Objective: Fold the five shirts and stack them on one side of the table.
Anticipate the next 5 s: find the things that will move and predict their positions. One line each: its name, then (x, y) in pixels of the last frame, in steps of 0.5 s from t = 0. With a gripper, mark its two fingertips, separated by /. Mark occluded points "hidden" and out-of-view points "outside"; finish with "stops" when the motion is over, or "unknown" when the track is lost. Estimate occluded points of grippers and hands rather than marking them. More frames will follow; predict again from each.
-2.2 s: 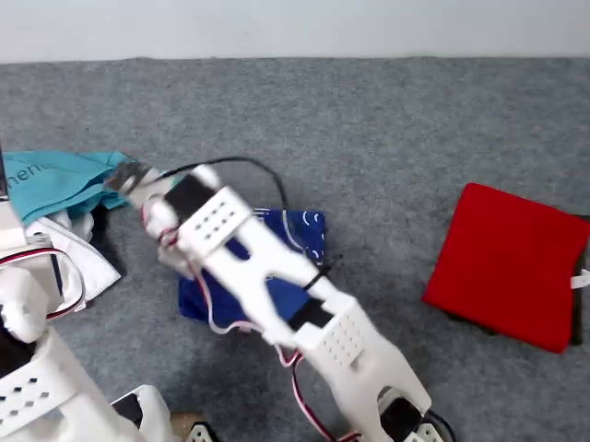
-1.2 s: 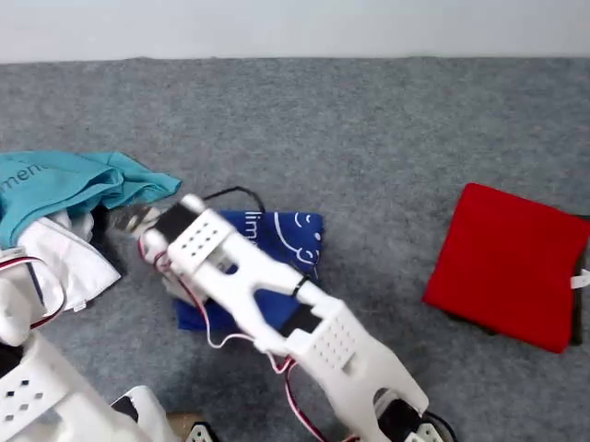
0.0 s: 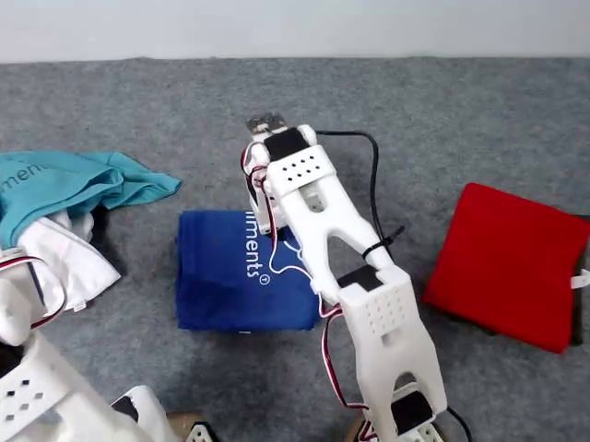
blue printed shirt: (250, 270) (253, 269) (303, 248) (319, 236) stops
left gripper: (32, 281)/(9, 281) (32, 281)/(9, 281) (36, 279)/(12, 279) (57, 267)/(31, 267) (59, 266)/(33, 266) (60, 266)/(33, 266) (60, 266)/(34, 266) (63, 268)/(37, 267) stops
right gripper: (279, 236)/(291, 231) (286, 243)/(298, 239) (341, 212)/(352, 208) (347, 190)/(356, 182) (345, 177)/(366, 174) (329, 187)/(361, 192) (301, 224)/(340, 237) (311, 227)/(353, 246) (320, 228)/(364, 250) (320, 228)/(364, 250) (323, 233)/(355, 249)

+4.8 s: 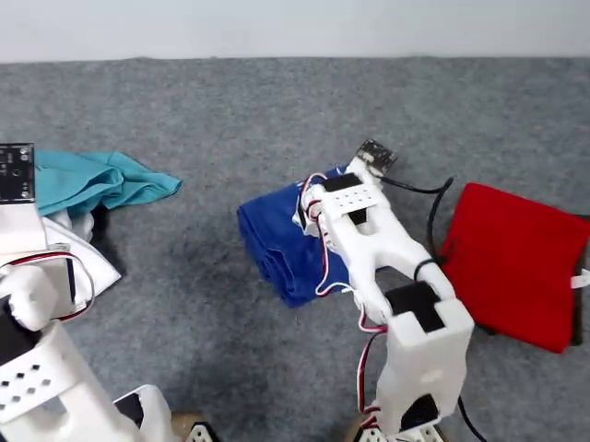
blue printed shirt: (319, 236) (320, 233) (334, 232) (383, 237) (471, 245) (508, 239) (517, 249) stops
right gripper: (313, 232)/(358, 254) (337, 235)/(350, 242) (356, 222)/(369, 227) (403, 219)/(416, 222) (486, 229)/(499, 231) (538, 225)/(551, 228) (557, 236)/(570, 239) (546, 245)/(565, 247) (535, 254)/(559, 255) (535, 266)/(560, 265) (547, 274)/(569, 270)

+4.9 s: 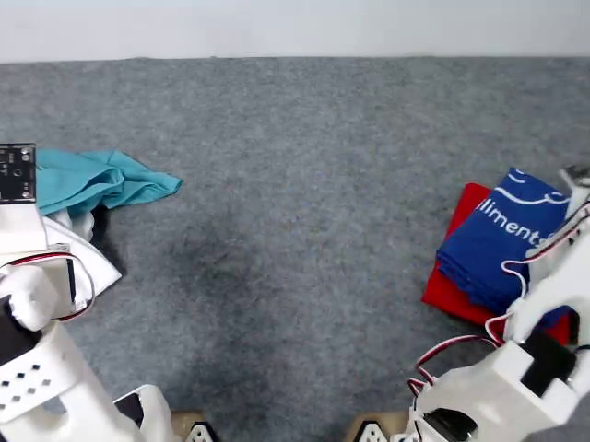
white printed shirt: (57, 257) (57, 257) (57, 257) (57, 257) (57, 257) (57, 257) (56, 253) (62, 246) (103, 245) (168, 239) (183, 238)
teal printed shirt: (70, 188) (70, 188) (70, 188) (70, 188) (70, 188) (70, 188) (70, 190) (70, 194) (70, 201) (64, 207) (64, 207)
left gripper: (65, 269)/(39, 267) (69, 268)/(42, 266) (76, 266)/(46, 264) (81, 262)/(45, 258) (90, 262)/(44, 254) (107, 280)/(55, 264) (105, 252)/(70, 240) (99, 193)/(89, 190) (144, 155)/(135, 152) (267, 158)/(258, 153) (312, 168)/(290, 150)
right gripper: (546, 278)/(568, 274) (542, 265)/(563, 262) (496, 278)/(519, 279) (480, 276)/(504, 276) (466, 288)/(490, 289) (459, 303)/(483, 305) (458, 308)/(481, 309) stops

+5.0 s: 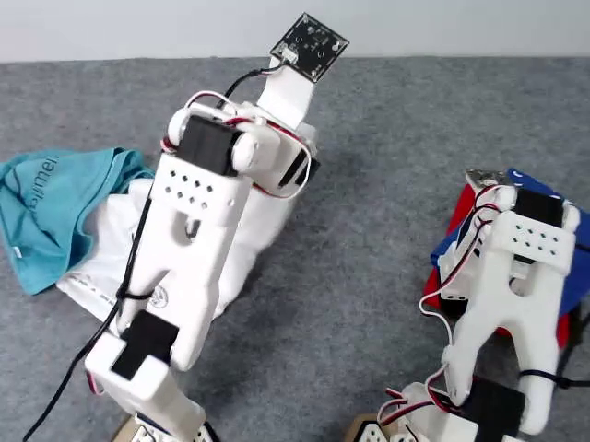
white printed shirt: (183, 238) (192, 244) (196, 246) (195, 237) (192, 226) stops
left gripper: (312, 168)/(290, 150) (249, 250)/(217, 224) (184, 297)/(147, 272) (130, 258)/(111, 243) (103, 218)/(84, 205) (138, 251)/(100, 224) (151, 273)/(109, 242) (146, 282)/(103, 249) (145, 292)/(103, 260) (145, 285)/(104, 255) (139, 265)/(105, 240)

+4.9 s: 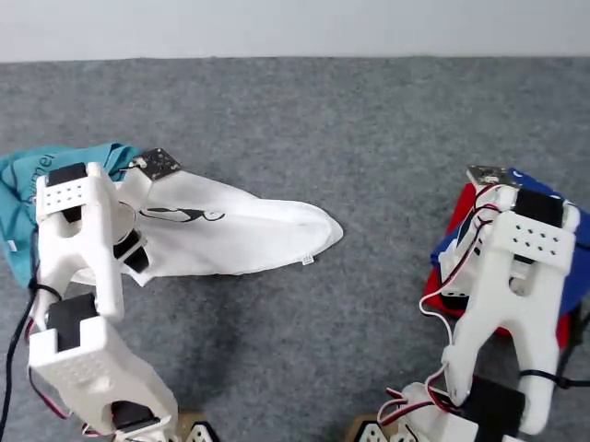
white printed shirt: (192, 229) (192, 227) (190, 221) (191, 223) (191, 224) (192, 226) (192, 226) (191, 228) (187, 233) (184, 237) (183, 239)
left gripper: (140, 270)/(101, 241) (136, 248)/(122, 236) (142, 218)/(131, 209) (151, 235)/(129, 217) (159, 251)/(126, 225) (165, 265)/(124, 233) (159, 267)/(120, 239) (141, 273)/(108, 251) (107, 285)/(83, 269) (73, 297)/(58, 288) (53, 304)/(42, 299)
right gripper: (454, 305)/(487, 308) (454, 305)/(487, 308) (454, 305)/(487, 308) (454, 305)/(487, 308) (454, 305)/(487, 308) (452, 305)/(486, 307) (442, 305)/(482, 306) (417, 301)/(459, 298) (369, 292)/(409, 279) (320, 283)/(358, 260) (290, 280)/(326, 251)

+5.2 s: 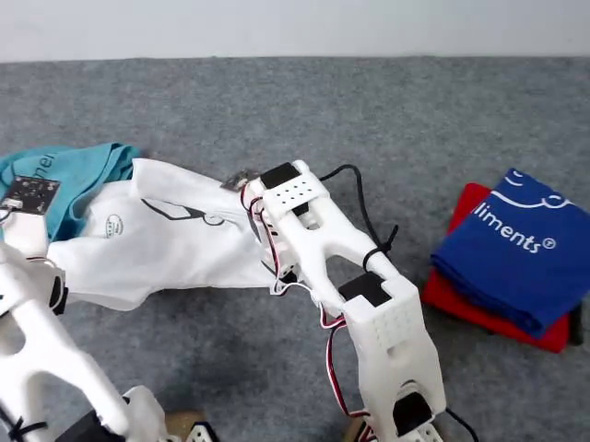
white printed shirt: (183, 239) (182, 247) (150, 224) (183, 175) (197, 184) (208, 207) (207, 214) (212, 231) (231, 259) (254, 238) (260, 206)
left gripper: (53, 304)/(42, 299) (57, 310)/(47, 306) (57, 252)/(46, 249) outside outside outside outside outside (21, 138)/(18, 132) (104, 94)/(94, 89) (120, 63)/(109, 57)
right gripper: (289, 283)/(324, 253) (296, 294)/(313, 274) (293, 193)/(303, 186) (376, 100)/(392, 92) (427, 94)/(448, 84) (471, 109)/(497, 97) (462, 145)/(489, 136) (454, 171)/(476, 164) (426, 161)/(444, 153) (395, 122)/(408, 116) (381, 94)/(394, 88)

